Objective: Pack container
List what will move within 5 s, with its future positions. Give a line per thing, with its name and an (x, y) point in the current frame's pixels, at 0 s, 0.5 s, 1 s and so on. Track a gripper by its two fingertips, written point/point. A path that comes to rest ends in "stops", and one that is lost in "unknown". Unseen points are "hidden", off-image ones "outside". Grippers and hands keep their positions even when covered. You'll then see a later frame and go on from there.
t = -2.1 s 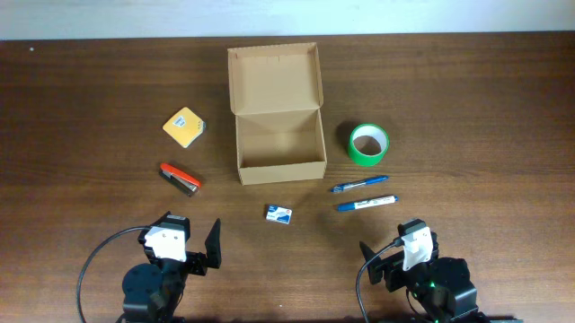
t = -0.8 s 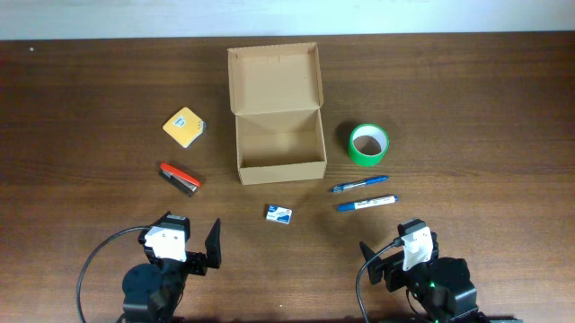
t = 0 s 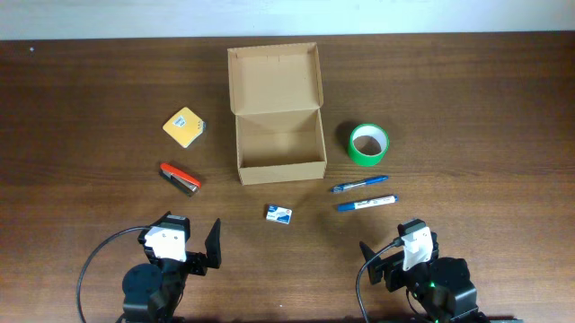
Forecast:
green tape roll: (368, 144) (368, 144) (368, 144) (368, 144) (368, 144) (368, 144) (368, 144) (367, 145) (369, 143) (346, 124) (309, 99)
robot's right gripper: (363, 244)/(401, 227) (362, 233)/(397, 227) (366, 216)/(395, 209) (354, 163)/(396, 156) (342, 94)/(385, 89) (373, 110)/(413, 110) (374, 134)/(407, 132) (377, 143)/(397, 141) (387, 140)/(388, 140) (388, 101)/(389, 101) (328, 84)/(328, 84)

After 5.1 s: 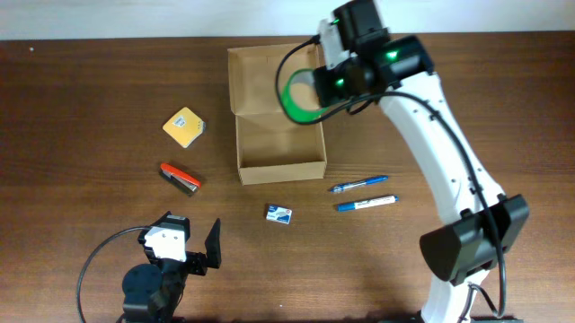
green tape roll: (305, 95) (286, 109) (276, 118) (267, 127) (260, 135) (260, 140) stops
robot's left gripper: (172, 216)/(218, 222) (172, 216)/(218, 222) (172, 215)/(218, 222) (172, 215)/(218, 222) (172, 215)/(218, 222) (172, 215)/(218, 222) (172, 215)/(218, 222) (172, 215)/(218, 222) (172, 215)/(218, 222) (174, 208)/(220, 217) (190, 195)/(234, 214)
robot's right gripper: (321, 89)/(321, 89) (303, 103)/(304, 103) (284, 127)/(284, 127) (277, 127)/(277, 127) (278, 132)/(278, 132) (271, 134)/(285, 132) (275, 141)/(289, 139) (286, 117)/(305, 112) (326, 151)/(349, 141) (380, 191)/(406, 179) (375, 236)/(424, 214)

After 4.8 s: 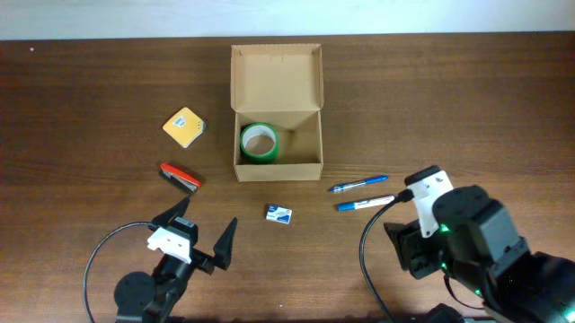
robot's left gripper: (190, 201)/(234, 219) (183, 165)/(230, 181) (164, 120)/(216, 129) (166, 120)/(217, 129) (171, 125)/(220, 132) (171, 125)/(220, 132) (161, 135)/(209, 136) (164, 139)/(205, 126) (159, 121)/(197, 101) (167, 133)/(198, 108) (168, 137)/(195, 109)
robot's right gripper: (387, 227)/(418, 212) (372, 235)/(421, 213) (363, 231)/(410, 209) (340, 215)/(384, 194) (371, 223)/(421, 199) (388, 244)/(437, 220) stops

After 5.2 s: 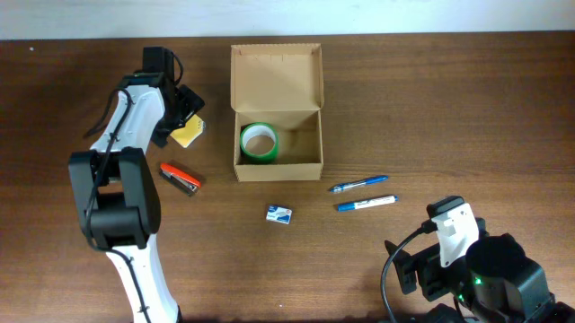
yellow notepad: (184, 127) (183, 129) (181, 131) (181, 132) (184, 114) (226, 91) (288, 101) (291, 116) (295, 132) (297, 144) (297, 144)
robot's left gripper: (167, 139)/(194, 111) (172, 140)/(199, 114) (170, 142)/(193, 121) (171, 141)/(193, 123) (166, 121)/(189, 103) (212, 87)/(242, 77) (285, 108)/(316, 106) (288, 128)/(316, 128) (287, 135)/(315, 136) (283, 136)/(319, 136) (278, 128)/(319, 130)

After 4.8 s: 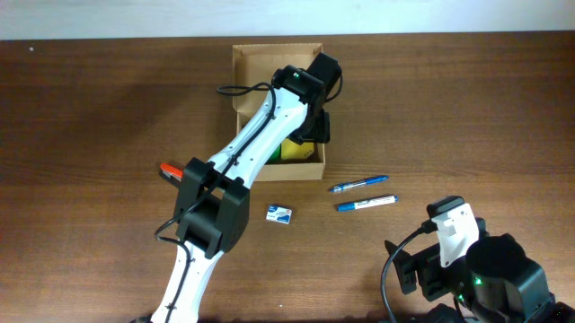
robot's left gripper: (281, 138)/(317, 138) (254, 101)/(304, 101) (176, 116)/(229, 104) (178, 116)/(231, 105) (159, 165)/(209, 143) (158, 228)/(194, 194) (168, 215)/(193, 178) (179, 195)/(202, 160) (178, 194)/(200, 160) (180, 202)/(202, 169) (184, 197)/(201, 172)

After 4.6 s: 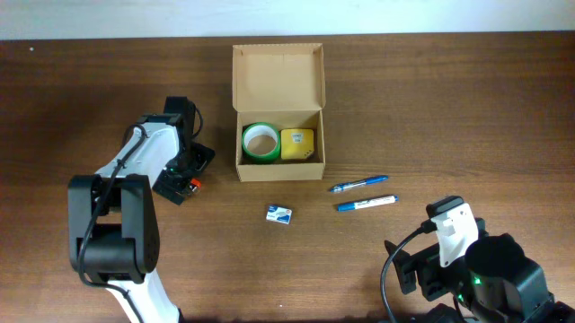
red and black stapler: (180, 179) (180, 178) (181, 177) (176, 178) hidden hidden hidden hidden hidden (263, 159) (261, 160)
robot's left gripper: (180, 202)/(202, 169) (186, 194)/(200, 174) (191, 188)/(196, 180) (184, 188)/(190, 181) (212, 136)/(222, 134) (255, 117)/(262, 125) (266, 123)/(269, 133) (268, 139)/(270, 149) (268, 147)/(268, 156) (260, 155)/(260, 164) (259, 155)/(258, 164)

